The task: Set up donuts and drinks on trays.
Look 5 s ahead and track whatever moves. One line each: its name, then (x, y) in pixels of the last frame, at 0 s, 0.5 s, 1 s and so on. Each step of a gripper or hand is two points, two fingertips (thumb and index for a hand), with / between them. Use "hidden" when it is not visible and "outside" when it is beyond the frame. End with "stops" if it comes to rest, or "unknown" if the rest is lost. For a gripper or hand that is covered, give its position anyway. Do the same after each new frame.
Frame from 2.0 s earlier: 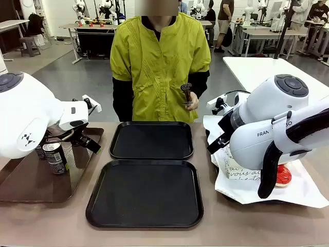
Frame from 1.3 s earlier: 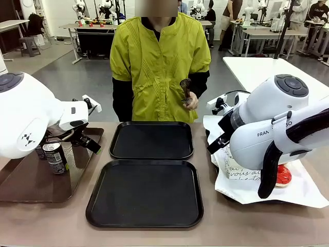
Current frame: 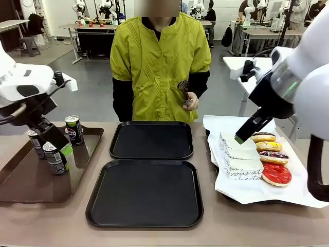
metal tongs: (186, 94) (185, 94) (184, 95) (183, 96) (183, 96) (190, 98) (228, 104) (279, 111) (284, 117) (282, 106) (271, 91)
chocolate donut: (263, 138) (263, 138) (263, 138) (263, 138) (263, 138) (263, 138) (263, 138) (263, 138) (263, 136) (264, 121) (265, 90)
hand on the left: outside outside outside outside outside outside outside outside outside (145, 111)/(143, 115) (200, 118)/(201, 124)
hand on the right: (188, 93)/(187, 103) (188, 94)/(187, 103) (187, 94)/(187, 104) (187, 95)/(187, 105) (187, 95)/(188, 105) (195, 97)/(197, 105) (234, 99)/(238, 107) (280, 105)/(287, 112) (284, 112)/(290, 120) (282, 100)/(288, 107) (269, 85)/(274, 96)
robot's left gripper: (68, 154)/(51, 140) (68, 155)/(50, 141) (68, 134)/(57, 139) (25, 116)/(25, 138) outside outside outside outside outside (7, 118)/outside (45, 137)/(15, 141)
robot's right gripper: (260, 125)/(240, 140) (261, 126)/(240, 142) (258, 126)/(244, 124) (282, 140)/(280, 124) outside outside stops

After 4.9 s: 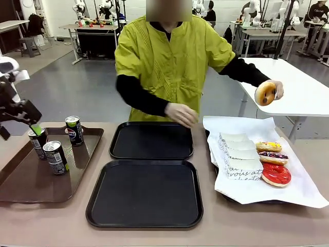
metal tongs: (272, 93) (266, 85) (233, 81) (200, 91) (193, 89) (212, 85) (221, 83) (220, 84) (214, 85) (198, 86) (216, 96)
chocolate donut: (266, 94) (261, 77) (220, 78) (178, 99) (166, 108) (163, 151) (174, 188) (177, 201) stops
white paper box with lettering: (235, 142) (235, 142) (198, 118) (174, 114) (166, 116) (165, 159) (174, 195) (177, 206) stops
hand on the left: (197, 115)/(197, 121) (215, 131)/(218, 137) (185, 111)/(188, 117) (162, 105)/(163, 110) (154, 107)/(155, 112) (151, 145)/(152, 156) (158, 179)/(160, 195) (161, 192)/(162, 214) (140, 108)/(138, 112) outside outside
hand on the right: (270, 86)/(276, 98) (267, 81)/(268, 91) (237, 77)/(240, 86) (206, 84)/(207, 92) (200, 85)/(202, 93) (210, 85)/(213, 92) (215, 85)/(219, 91) (214, 85)/(217, 92) (208, 86)/(212, 93) (194, 89)/(199, 95) (216, 94)/(222, 101)
robot's left gripper: (39, 135)/(10, 139) (57, 140)/(28, 143) (55, 139)/(26, 142) (57, 142)/(27, 145) (63, 143)/(34, 146) (65, 146)/(37, 148) (67, 151)/(40, 152) (68, 156)/(42, 156) (66, 159)/(48, 160) stops

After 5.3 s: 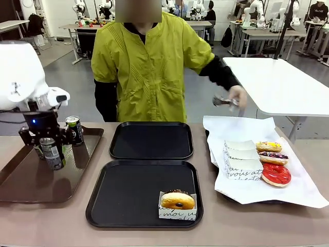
metal tongs: (227, 102) (271, 116) (291, 126) (279, 117) (263, 104) (254, 94) (241, 94) (197, 96) (184, 98) (195, 91) (219, 75)
yellow iced donut: (268, 147) (268, 147) (268, 147) (263, 129) (258, 108) (253, 93) (235, 91) (174, 100) (161, 110) (160, 120) (176, 168)
white paper box with lettering: (240, 150) (240, 150) (240, 150) (240, 150) (240, 150) (238, 144) (223, 129) (173, 118) (161, 118) (161, 130) (176, 174)
black and lime Pepsi can: (52, 153) (41, 131) (38, 124) (58, 132) (88, 143) (126, 156) (139, 159) (133, 160) (72, 145) (75, 148) (75, 148)
hand on the left: outside outside (124, 121)/(121, 125) (153, 120)/(152, 125) (192, 122)/(195, 129) (223, 131)/(227, 138) (211, 125)/(212, 133) (161, 115)/(164, 119) (150, 107)/(152, 115) (148, 118)/(151, 128) (163, 161)/(164, 175)
hand on the right: (229, 97)/(235, 104) (272, 109)/(279, 118) (290, 119)/(297, 130) (277, 110)/(284, 119) (261, 98)/(268, 104) (252, 92)/(257, 100) (243, 92)/(245, 100) (206, 92)/(206, 99) (188, 91)/(188, 97) (201, 85)/(207, 93) (213, 77)/(220, 80)
robot's left gripper: (63, 155)/(46, 155) (56, 124)/(35, 124) (52, 124)/(31, 125) (53, 125)/(32, 125) (96, 144)/(79, 142) (139, 161)/(125, 157) (148, 163)/(134, 158) (144, 164)/(129, 159) (87, 148)/(69, 143) (88, 150)/(70, 146) (88, 150)/(70, 146)

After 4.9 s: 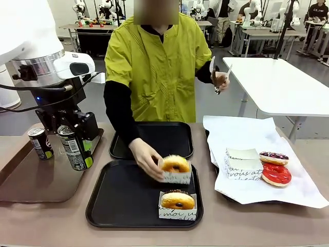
metal tongs: (219, 75) (217, 75) (204, 78) (193, 78) (195, 81) (205, 88) (229, 99) (281, 114) (297, 129) (295, 137) (277, 118)
yellow iced donut: (175, 166) (178, 173) stops
dark sprinkled donut: (273, 158) (273, 158) (273, 158) (273, 158) (273, 158) (273, 158) (273, 158) (273, 158) (273, 158) (273, 157) (260, 129)
white paper box with lettering: (175, 172) (178, 178) stops
black and lime Pepsi can: (75, 148) (75, 148) (75, 148) (84, 152) (117, 166) (127, 172) (130, 179) stops
hand on the left: (162, 160)/(164, 173) (160, 154)/(159, 166) (138, 102)/(137, 107) outside outside outside outside outside outside outside outside
hand on the right: (213, 77)/(220, 81) (211, 77)/(218, 80) (201, 81)/(207, 85) (193, 82)/(197, 87) (195, 84)/(198, 91) (205, 89)/(207, 98) (231, 97)/(237, 105) (283, 104)/(294, 114) (298, 120)/(306, 132) (297, 128)/(303, 141) (278, 109)/(285, 118)
robot's left gripper: (88, 150)/(70, 146) (88, 150)/(70, 146) (88, 150)/(70, 146) (93, 153)/(75, 148) (129, 168)/(111, 163) (138, 174)/(122, 170) (140, 182)/(124, 177) (142, 181)/(123, 175) (144, 175)/(120, 166) (139, 169)/(113, 160) (140, 171)/(114, 162)

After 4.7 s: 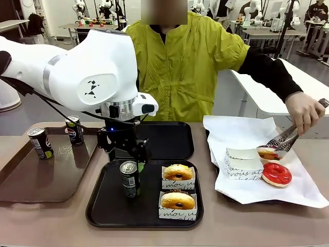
metal tongs: (293, 134) (267, 108) (234, 105) (234, 97) (229, 91) (208, 91) (187, 91) (174, 91) (172, 91) (190, 87) (208, 83)
dark sprinkled donut: (270, 153) (253, 113) (240, 99) (241, 87) (235, 79) (202, 84) (169, 88) (148, 95) (144, 104) (156, 119) (169, 134)
white paper box with lettering: (242, 159) (240, 158) (240, 158) (240, 158) (233, 154) (201, 137) (168, 119) (148, 109) (144, 112) (157, 126) (170, 139)
hand on the left: outside outside (139, 108)/(137, 113) (189, 131)/(186, 138) (222, 146)/(219, 153) (191, 128)/(189, 136) (160, 109)/(159, 118) (140, 99)/(139, 107) (136, 99)/(135, 107) (147, 115)/(148, 123) (158, 130)/(161, 140)
hand on the right: (295, 122)/(301, 134) (266, 101)/(274, 107) (228, 102)/(233, 108) (227, 95)/(233, 99) (224, 88)/(230, 93) (208, 87)/(210, 92) (192, 86)/(191, 92) (181, 86)/(179, 92) (177, 86)/(175, 93) (190, 85)/(191, 91) (203, 83)/(207, 90)
robot's left gripper: (139, 171)/(114, 161) (136, 165)/(110, 157) (69, 136)/(41, 134) (44, 131)/(16, 132) (44, 131)/(17, 132) (42, 125)/(15, 126) (42, 126)/(15, 128) (47, 130)/(21, 133) (46, 131)/(20, 133) (48, 132)/(22, 134) (53, 139)/(29, 140)

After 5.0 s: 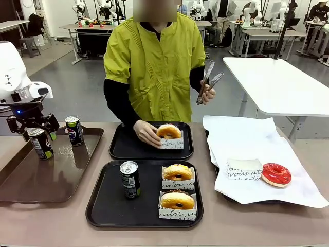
metal tongs: (208, 83) (205, 85) (202, 88) (200, 91) (203, 95) (239, 114) (258, 138) (267, 146) (260, 132) (253, 117) (260, 123)
dark sprinkled donut: (169, 134) (171, 136) (173, 139) stops
red iced donut: (276, 174) (276, 174) (276, 174) (276, 174) (276, 174) (276, 174) (276, 174) (279, 174) (286, 176) (293, 178) (290, 180)
white paper box with lettering: (245, 169) (245, 169) (245, 169) (245, 169) (245, 169) (245, 169) (245, 169) (245, 170) (247, 173) (249, 175) (249, 177)
black and lime Pepsi can: (41, 144) (42, 144) (43, 144) (43, 144) (38, 138) (28, 119) (28, 120) (35, 121) (54, 123) (72, 125) (63, 128)
hand on the left: (158, 130)/(161, 140) outside outside outside outside outside outside (139, 122)/(136, 126) (168, 128)/(169, 132) (197, 133)/(203, 138) (195, 126)/(201, 130)
hand on the right: (203, 83)/(207, 90) (199, 86)/(203, 92) (195, 89)/(198, 95) (192, 91)/(196, 97) (198, 92)/(203, 100) (233, 107)/(242, 109) (251, 131)/(260, 132) (259, 139)/(269, 140) (252, 125)/(262, 127) (245, 111)/(255, 113) (253, 118)/(267, 120)
robot's left gripper: (53, 139)/(29, 140) (53, 141)/(29, 142) (47, 142)/(41, 142) (51, 141)/(36, 142) (47, 136)/(32, 136) (39, 117)/(22, 117) (39, 117)/(21, 116) (45, 118)/(28, 117) (99, 118)/(85, 116) (114, 123)/(102, 121) (56, 127)/(41, 125)

